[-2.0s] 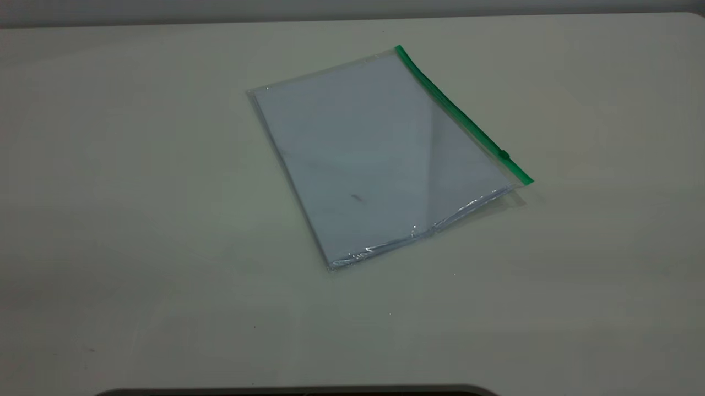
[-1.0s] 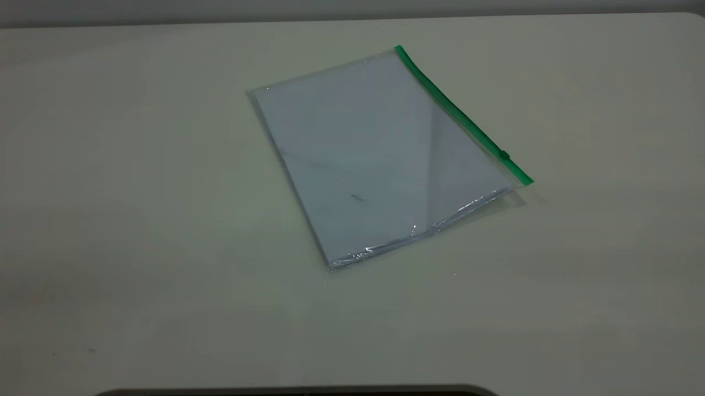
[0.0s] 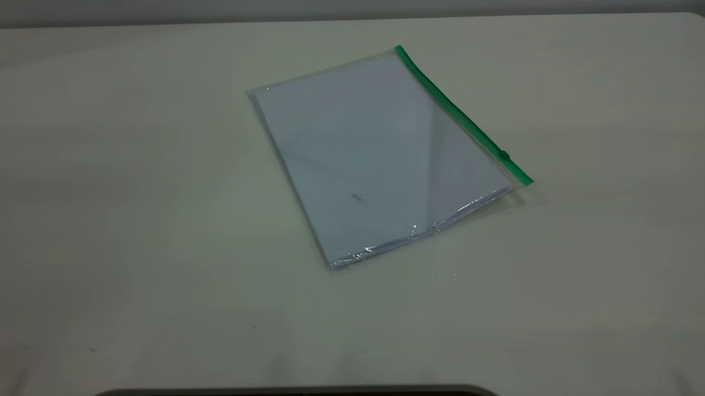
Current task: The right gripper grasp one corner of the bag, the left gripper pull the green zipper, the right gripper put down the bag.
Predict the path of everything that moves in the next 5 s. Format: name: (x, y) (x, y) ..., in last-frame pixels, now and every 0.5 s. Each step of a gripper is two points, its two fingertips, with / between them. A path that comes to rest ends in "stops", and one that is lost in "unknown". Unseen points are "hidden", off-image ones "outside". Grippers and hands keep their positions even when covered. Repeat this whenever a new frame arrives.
clear document bag with green zipper: (379, 154) (379, 154) (379, 154) (379, 154) (379, 154) (375, 151) (372, 148) (368, 145) (337, 163) (305, 182) (278, 198)
green zipper slider: (503, 155) (503, 155) hidden hidden hidden hidden hidden (492, 131) (447, 116) (399, 101) (358, 88)
robot's right gripper: outside (671, 39)/outside (551, 177)/(584, 196) (494, 200)/(518, 218) (481, 178)/(503, 195) (483, 172)/(495, 182) (484, 178)/(497, 188) (482, 165)/(484, 166) (390, 153)/(391, 153) (431, 120)/(432, 120) (377, 115)/(378, 115)

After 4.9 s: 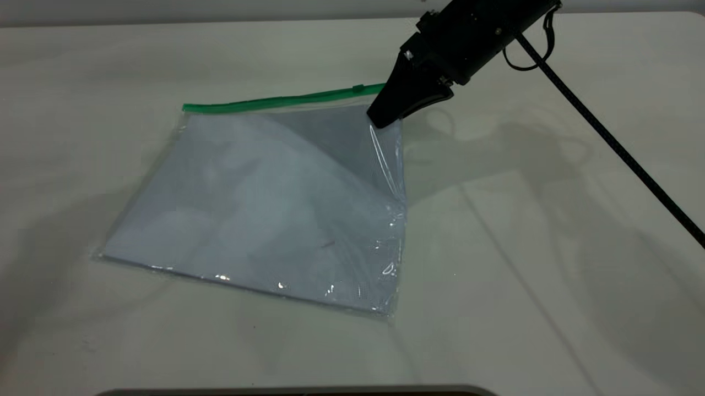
clear document bag with green zipper: (279, 198) (275, 198) (274, 198) (274, 199) (274, 200) (274, 200) (274, 200) (282, 193) (292, 184) (298, 178) (303, 173)
green zipper slider: (359, 88) (354, 86) (352, 85) (353, 85) (354, 87) (355, 89) (355, 90) (357, 83) (354, 76) (332, 77) (311, 80)
robot's left gripper: outside (288, 22)/(303, 22) (347, 64)/(355, 78) (368, 66)/(376, 85) (367, 75)/(373, 90) (363, 80)/(368, 92) (367, 81)/(369, 88) (368, 77)/(369, 80) (365, 67)/(366, 70) (330, 60)/(332, 62) (316, 80)/(317, 83)
robot's right gripper: (380, 116)/(381, 116) (375, 114)/(376, 114) (374, 114)/(375, 114) (374, 114)/(375, 114) (374, 114)/(375, 115) (374, 114)/(375, 115) (374, 114)/(375, 115) (378, 102)/(378, 102) (390, 86)/(391, 87) (384, 68)/(385, 68) (385, 69)/(386, 69)

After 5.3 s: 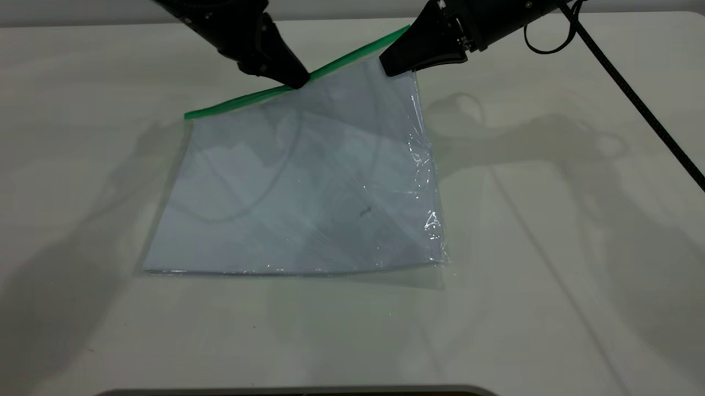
clear document bag with green zipper: (305, 171) (309, 167) (311, 163) (311, 162) (313, 172) (315, 190) stops
green zipper slider: (300, 82) (271, 93) (237, 104) (210, 115) (199, 119) (205, 120) stops
robot's left gripper: (300, 77)/(301, 80) (272, 93)/(274, 96) (233, 100)/(235, 103) (198, 111)/(200, 114) (187, 85)/(199, 97) outside outside outside outside outside outside
robot's right gripper: (391, 63)/(392, 63) (395, 55)/(396, 56) (392, 46)/(393, 47) (392, 45)/(392, 46) (393, 47)/(394, 48) (451, 23)/(471, 15) outside outside outside outside outside

